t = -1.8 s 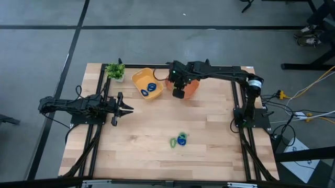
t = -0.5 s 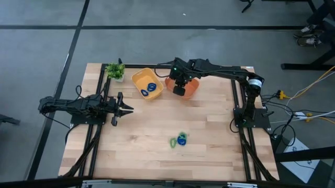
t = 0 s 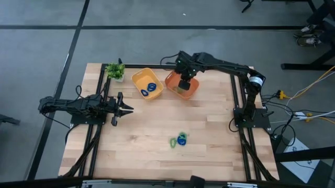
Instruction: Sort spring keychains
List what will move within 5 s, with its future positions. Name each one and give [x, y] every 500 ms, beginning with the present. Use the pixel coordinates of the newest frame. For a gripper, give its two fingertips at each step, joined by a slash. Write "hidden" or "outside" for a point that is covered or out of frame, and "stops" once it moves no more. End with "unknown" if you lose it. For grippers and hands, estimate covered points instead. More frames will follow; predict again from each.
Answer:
robot's right gripper: [183, 79]/[183, 78] [179, 79]/[179, 79] [180, 81]/[180, 81] [182, 84]/[182, 84] [183, 85]/[184, 81] [177, 106]/[177, 102] [179, 128]/[177, 123] [172, 137]/[171, 131] [173, 139]/[172, 134] stops

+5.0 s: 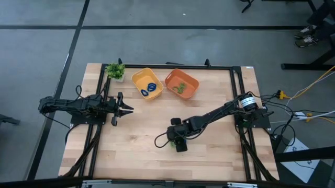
green spring keychain: [173, 143] [175, 142] [173, 140] [164, 136] [161, 130] [160, 129] [159, 127] [163, 114] [169, 96] hidden hidden
robot's right gripper: [172, 141]/[171, 136] [175, 140]/[173, 134] [172, 137]/[172, 136] [163, 132]/[163, 132] [160, 127]/[160, 127] [160, 127]/[160, 127] [159, 127]/[159, 127] [157, 113]/[157, 113] [170, 91]/[170, 90] [177, 73]/[177, 73] [181, 70]/[181, 70]

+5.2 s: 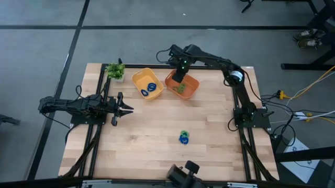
robot's right gripper: [180, 75]/[180, 74] [181, 78]/[182, 76] [184, 84]/[186, 81] [174, 106]/[174, 102] [179, 131]/[178, 127] [185, 122]/[185, 118] [188, 131]/[187, 127] [185, 133]/[185, 129] [182, 127]/[182, 123] [181, 126]/[181, 125] [175, 126]/[175, 126]

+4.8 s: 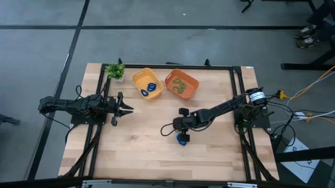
green spring keychain: hidden hidden hidden hidden hidden [183, 124] [182, 124] [178, 121] [166, 116] hidden hidden
robot's right gripper: [176, 126]/[176, 126] [177, 125]/[177, 125] [178, 128]/[177, 123] [178, 128]/[178, 123] [179, 126]/[179, 121] [183, 123]/[183, 118] [184, 122]/[184, 121] [182, 121]/[182, 121] [166, 114]/[166, 114] [161, 104]/[161, 104] [167, 84]/[167, 83]

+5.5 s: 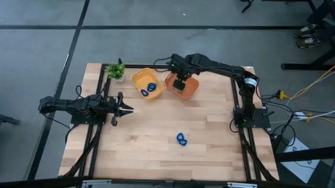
robot's right gripper: [180, 75]/[180, 75] [186, 75]/[186, 75] [187, 82]/[187, 81] [184, 81]/[186, 79] [180, 75]/[182, 72] [173, 96]/[174, 92] [173, 125]/[172, 120] [180, 142]/[179, 137] [181, 140]/[180, 135] stops

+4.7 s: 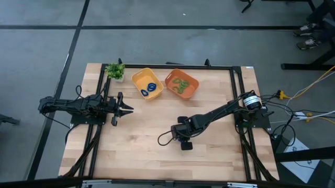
blue spring keychain: hidden hidden hidden hidden hidden [158, 125] [150, 110] [150, 94] [151, 81] [152, 83] [151, 84]
robot's right gripper: [180, 137]/[179, 136] [179, 140]/[179, 138] [180, 141]/[179, 140] [179, 140]/[178, 139] [172, 137]/[171, 136] [158, 132]/[158, 131] [148, 112]/[148, 110] [147, 94]/[147, 93] [150, 82]/[150, 81] [151, 84]/[151, 83] [150, 86]/[151, 83]

